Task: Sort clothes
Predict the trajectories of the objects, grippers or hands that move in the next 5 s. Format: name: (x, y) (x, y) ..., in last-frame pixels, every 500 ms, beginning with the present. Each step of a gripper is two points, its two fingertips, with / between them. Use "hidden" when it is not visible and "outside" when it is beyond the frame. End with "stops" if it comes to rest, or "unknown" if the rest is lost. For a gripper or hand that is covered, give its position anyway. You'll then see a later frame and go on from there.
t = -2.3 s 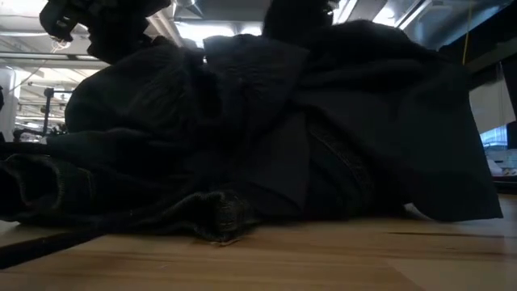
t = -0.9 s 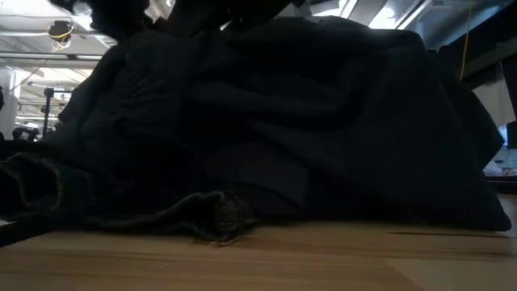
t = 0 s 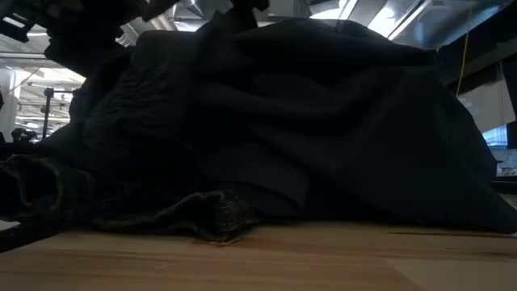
black drawstring shorts: (284, 121) (283, 117) (282, 113) (280, 108) (276, 97) (277, 70) (271, 20) (286, 12) (310, 27) (314, 55) (315, 94)
left gripper: (117, 99)/(133, 93) (117, 85)/(130, 82) (132, 83)/(141, 80) (141, 71)/(151, 68) outside outside outside (160, 13)/(164, 11) (163, 17)/(167, 15) stops
right gripper: (137, 36)/(222, 44) (147, 36)/(239, 44) (174, 43)/(212, 43) (194, 36)/(206, 36) outside outside outside outside outside outside (306, 43)/(317, 42)

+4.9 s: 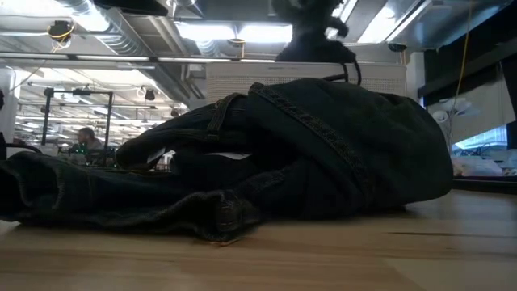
black drawstring shorts: (316, 89) (312, 114) (307, 136) (307, 136) (307, 136) hidden (307, 136) stops
dark blue jeans: (246, 164) (246, 164) (246, 164) (246, 164) (246, 164) (254, 165) (368, 162) stops
left gripper: (164, 15)/(168, 13) (163, 14)/(167, 12) (161, 17)/(165, 14) (160, 23)/(164, 20) (166, 35)/(170, 32) (174, 47)/(178, 44) stops
right gripper: (307, 49)/(315, 49) (300, 21)/(326, 15) outside (271, 11)/(311, 4) (240, 38)/(270, 42) (202, 133)/(234, 139) (365, 28)/(375, 44) outside outside (355, 15)/(362, 18) outside

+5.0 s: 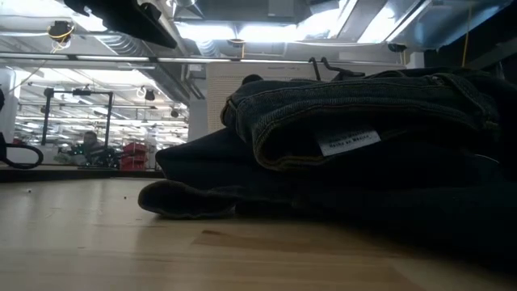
dark blue jeans: (368, 162) (368, 162) (368, 162) (368, 164) (368, 143) (363, 141) (362, 142) (364, 156) (368, 166) (378, 168) (373, 163)
right gripper: outside outside (359, 54)/(390, 57) (376, 117)/(422, 121) (334, 71)/(357, 75) outside (343, 11)/(355, 19) (339, 79)/(355, 86) (326, 120)/(342, 126) (309, 103)/(325, 108) (309, 102)/(326, 105)

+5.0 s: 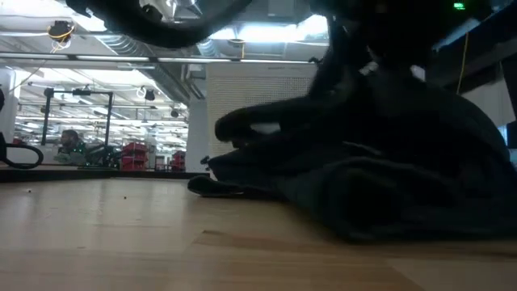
dark blue jeans: (373, 163) (372, 160) (376, 163) (380, 153) (317, 127) (229, 134) (216, 145) (203, 156) (198, 161) stops
left gripper: (174, 49)/(179, 45) (174, 51)/(179, 48) (176, 49)/(180, 45) (177, 49)/(181, 45) (177, 49)/(181, 45) (175, 48)/(180, 45) (172, 48)/(176, 44) (168, 47)/(173, 43) (168, 47)/(173, 43) (170, 48)/(174, 43) (161, 56)/(167, 41)
right gripper: (309, 102)/(326, 105) (317, 105)/(333, 108) (328, 132)/(343, 135) (325, 117)/(339, 119) (331, 36)/(343, 39) outside outside (295, 31)/(305, 31) (295, 38)/(309, 38) (289, 40)/(309, 40) (273, 18)/(297, 19)

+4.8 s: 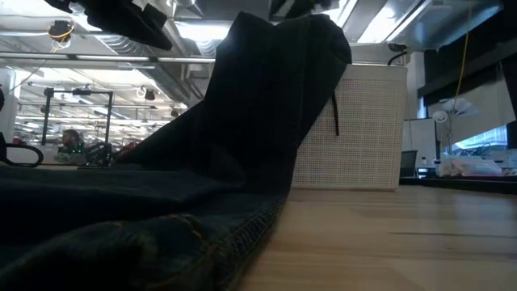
dark blue jeans: (198, 162) (198, 162) (198, 162) (198, 167) (227, 162) (251, 99) (267, 46) (285, 41) (305, 62) (313, 81) (312, 92)
left gripper: (168, 50)/(173, 45) (151, 65)/(158, 34) (152, 109)/(159, 66) (175, 141)/(191, 116) (173, 116)/(186, 107) outside outside (249, 28)/(254, 24) (264, 51)/(270, 47) (272, 71)/(279, 65) (267, 78)/(276, 72)
right gripper: (273, 18)/(297, 19) outside (333, 65)/(343, 70) (261, 128)/(283, 140) (234, 114)/(250, 122) outside outside (301, 16)/(309, 16) (304, 44)/(312, 44) (306, 69)/(315, 69) (304, 78)/(315, 78)

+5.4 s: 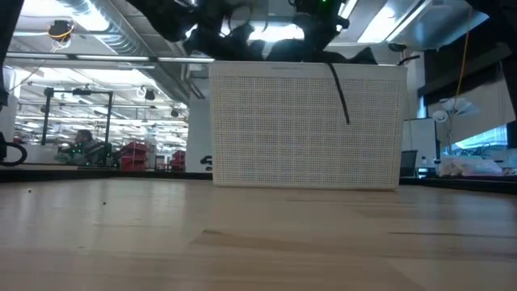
dark blue jeans: (311, 100) (306, 106) (302, 111) stops
left gripper: (263, 83)/(273, 78) (248, 67)/(257, 62) (234, 52)/(240, 47) (222, 37)/(227, 31) (211, 30)/(216, 22) (190, 31)/(195, 21) (173, 38)/(175, 25) (169, 50)/(167, 36) (158, 62)/(155, 49) (153, 61)/(149, 52) (144, 67)/(144, 61)
right gripper: (303, 85)/(315, 85) (287, 91)/(301, 91) (272, 97)/(287, 97) (267, 90)/(284, 90) (282, 52)/(294, 56) (292, 20)/(299, 29) outside (388, 53)/(396, 30) (397, 65)/(402, 70) (399, 98)/(401, 103) (398, 98)/(400, 104)

